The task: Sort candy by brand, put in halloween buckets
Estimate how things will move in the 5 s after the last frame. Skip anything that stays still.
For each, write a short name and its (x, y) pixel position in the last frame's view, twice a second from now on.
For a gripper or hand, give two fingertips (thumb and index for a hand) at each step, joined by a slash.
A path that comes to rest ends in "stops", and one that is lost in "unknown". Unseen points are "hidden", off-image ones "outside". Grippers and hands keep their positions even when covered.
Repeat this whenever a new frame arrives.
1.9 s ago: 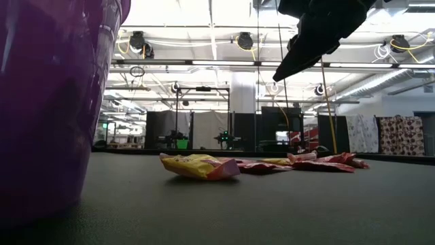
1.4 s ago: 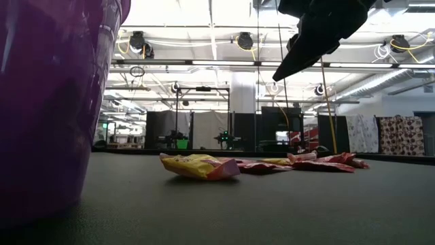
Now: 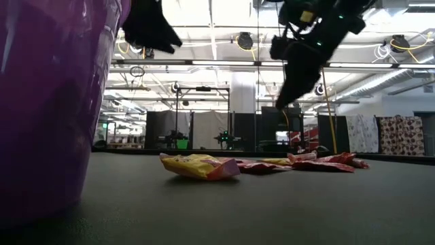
Smarties candy roll: (355, 163) (355, 163) (355, 163) (355, 163) (355, 163) (355, 163) (358, 163) (365, 165) (370, 164) stops
Smarties candy roll: (302, 157) (302, 157) (302, 157) (302, 157) (302, 157) (298, 158) (291, 158) (287, 159) stops
left gripper: (181, 45)/(174, 52) (178, 54)/(170, 61) (179, 52)/(172, 60) (180, 50)/(173, 58) (181, 49)/(174, 58) (181, 49)/(175, 58) (181, 48)/(175, 57) (180, 49)/(175, 58) (181, 48)/(175, 57) (184, 44)/(178, 54) (184, 44)/(179, 53)
right gripper: (276, 105)/(279, 110) (313, 127)/(317, 129) (323, 134)/(328, 135) (334, 141)/(338, 140) (336, 148)/(340, 146) (331, 155)/(339, 153) (327, 161)/(338, 160) (331, 155)/(338, 155) (326, 126)/(333, 127) (324, 151)/(338, 150) (323, 161)/(337, 159)

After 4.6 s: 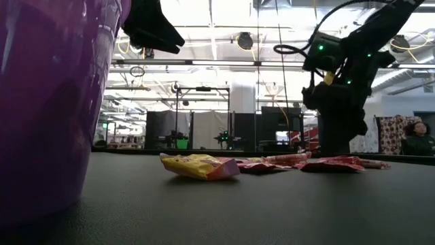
red Skittles packet: (338, 161) (338, 161) (325, 152) (291, 90) (276, 56) (274, 50) (273, 50) (264, 45) (231, 23) (195, 2) hidden
Smarties candy roll: (370, 164) (368, 164) (349, 162) (344, 161) stops
left gripper: (184, 44)/(179, 53) (184, 44)/(179, 53) (184, 44)/(179, 53) (192, 37)/(184, 46) (227, 27)/(218, 41) (248, 35)/(242, 46) (261, 45)/(257, 52) (250, 39)/(248, 44) (215, 17)/(213, 20) (181, 0)/(178, 0) outside
right gripper: (324, 158)/(340, 157) (322, 161)/(336, 160) (309, 145)/(320, 145) (285, 71)/(290, 74) (276, 34)/(278, 39) (273, 28)/(276, 33) (272, 27)/(274, 32) (274, 30)/(275, 37) (278, 38)/(277, 52) (283, 58)/(285, 69) (284, 62)/(286, 72)

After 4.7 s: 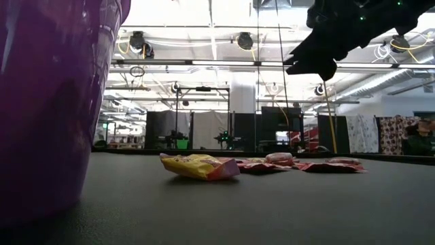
left gripper: outside outside outside outside outside outside outside outside (160, 0)/(158, 7) (171, 3)/(167, 14) (183, 6)/(179, 21)
right gripper: (283, 63)/(286, 72) (285, 61)/(286, 72) (285, 61)/(286, 72) (285, 61)/(286, 72) (285, 61)/(285, 72) (285, 61)/(285, 72) (285, 61)/(285, 72) (285, 61)/(285, 71) (277, 36)/(278, 51) (297, 68)/(300, 79) (325, 115)/(331, 120)
human hand on the left: outside (368, 131)/(364, 135) (311, 125)/(307, 127) (239, 139)/(236, 143) outside outside outside outside outside outside outside
human hand on the right: outside (366, 102)/(362, 107) (319, 107)/(316, 111) (266, 111)/(262, 118) (229, 127)/(230, 133) (151, 138)/(153, 144) outside outside outside outside outside

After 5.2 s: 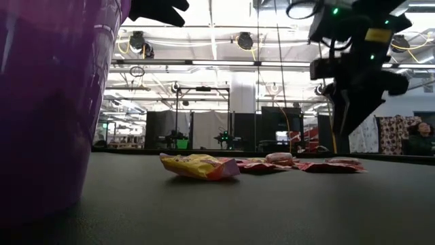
Smarties candy roll: (343, 161) (344, 162) (344, 162) (345, 162) (347, 162) (343, 146) (285, 52) (254, 15) hidden hidden hidden
left gripper: (188, 7)/(184, 24) (188, 8)/(184, 24) (187, 8)/(184, 24) (187, 8)/(184, 24) (187, 8)/(184, 24) (188, 7)/(184, 24) (193, 0)/(188, 14) outside outside outside outside
right gripper: (336, 134)/(343, 137) (338, 143)/(346, 146) (340, 152)/(348, 154) (342, 161)/(350, 163) (345, 161)/(351, 164) (343, 146)/(348, 148) (283, 48)/(289, 54) (255, 14)/(258, 16) (242, 0)/(245, 0) stops

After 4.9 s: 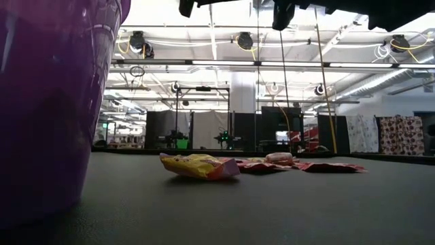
right gripper: (241, 0)/(243, 0) (250, 0)/(250, 0) (259, 0)/(257, 0) (270, 4)/(265, 9) (286, 23)/(276, 43) (286, 24)/(277, 43) (286, 24)/(277, 43) (287, 26)/(277, 45) (275, 30)/(269, 46) (273, 47)/(270, 60) (275, 66)/(274, 77)

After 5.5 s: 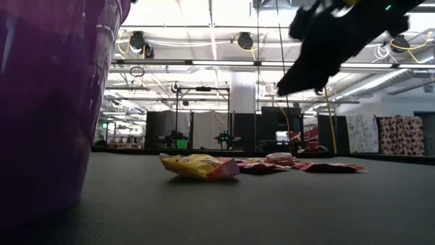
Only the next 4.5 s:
red candy packet: (229, 162) (229, 162) (229, 162) (229, 162) (229, 162) (229, 162) (225, 156) (215, 140) (206, 124) (203, 98)
left gripper: (137, 0)/(135, 2) (153, 26)/(149, 30) (145, 37)/(142, 41) stops
right gripper: (277, 85)/(278, 95) (231, 117)/(234, 121) (219, 141)/(224, 146) (227, 147)/(231, 152) (230, 149)/(234, 154) (232, 151)/(236, 156) (232, 148)/(237, 152) (229, 136)/(233, 140) (226, 124)/(230, 128) (225, 101)/(229, 104)

